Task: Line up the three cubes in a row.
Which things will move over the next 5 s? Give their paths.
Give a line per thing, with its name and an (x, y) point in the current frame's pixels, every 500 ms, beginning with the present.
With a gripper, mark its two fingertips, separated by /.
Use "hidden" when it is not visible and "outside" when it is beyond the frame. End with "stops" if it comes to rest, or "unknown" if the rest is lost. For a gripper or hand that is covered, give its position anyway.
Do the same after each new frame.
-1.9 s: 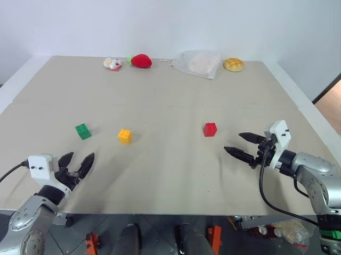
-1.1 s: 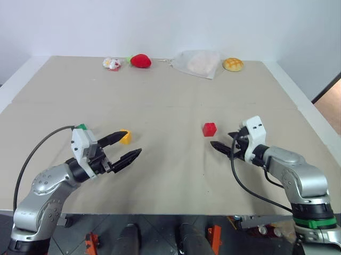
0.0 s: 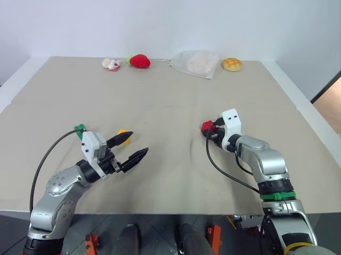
red cube: (208, 127) (203, 135) (182, 147) (188, 152) (192, 156) stops
green cube: (82, 132) (79, 133) (77, 134) stops
yellow cube: (124, 137) (121, 137) (119, 138) stops
left gripper: (133, 132)/(149, 148) (124, 143)/(139, 159) (115, 163)/(124, 185) (115, 156)/(125, 177) (116, 149)/(126, 170) (97, 147)/(112, 161) (64, 145)/(85, 149) (63, 140)/(84, 142) (61, 136)/(82, 136) (67, 135)/(89, 134) (68, 134)/(89, 131)
right gripper: (213, 123)/(201, 131) (205, 134)/(197, 142) (184, 141)/(178, 155) (189, 146)/(184, 160) (190, 148)/(190, 165) (191, 124)/(189, 145) (184, 106)/(183, 132) (178, 113)/(177, 138) (172, 120)/(171, 145) (168, 122)/(167, 148) (162, 115)/(159, 140)

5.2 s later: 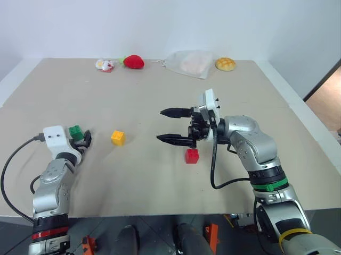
green cube: (76, 133) (93, 120) (113, 104) (153, 123) (164, 148) (166, 152) (165, 152) (166, 153) stops
left gripper: (69, 133)/(88, 130) (87, 119)/(103, 120) (109, 102)/(122, 107) (152, 118)/(161, 129) (166, 142)/(169, 154) (167, 146)/(170, 157) (166, 145)/(169, 157) (166, 147)/(170, 158) (166, 147)/(169, 161) (161, 141)/(164, 163) (142, 124)/(149, 146)
right gripper: (159, 113)/(156, 137) (168, 112)/(165, 136) (179, 111)/(175, 135) (194, 111)/(188, 133) (214, 123)/(207, 144) (209, 120)/(201, 141) (206, 118)/(199, 140) (206, 118)/(199, 140) (206, 119)/(199, 140) (208, 122)/(202, 144) (205, 123)/(202, 146)

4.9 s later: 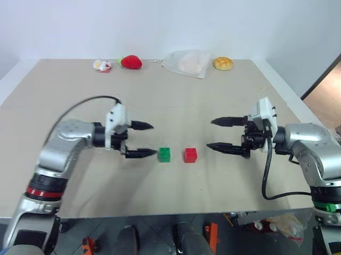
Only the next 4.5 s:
yellow cube: hidden (118, 138) (117, 138) (115, 135) (118, 132) (137, 154) (134, 153) (135, 155) (139, 154) (140, 154)
left gripper: (154, 127)/(158, 151) (106, 118)/(122, 132) (106, 131)/(122, 141) (111, 131)/(122, 134) (115, 127)/(126, 134) (139, 147)/(144, 160) (137, 145)/(141, 158) (137, 148)/(141, 160) (142, 147)/(145, 160) (144, 146)/(145, 161)
right gripper: (210, 122)/(206, 145) (187, 125)/(185, 150) (175, 129)/(173, 155) (176, 129)/(173, 155) (179, 129)/(176, 155) (190, 132)/(188, 158) (198, 135)/(196, 161) (201, 135)/(198, 160) (200, 133)/(197, 158) (200, 133)/(197, 157)

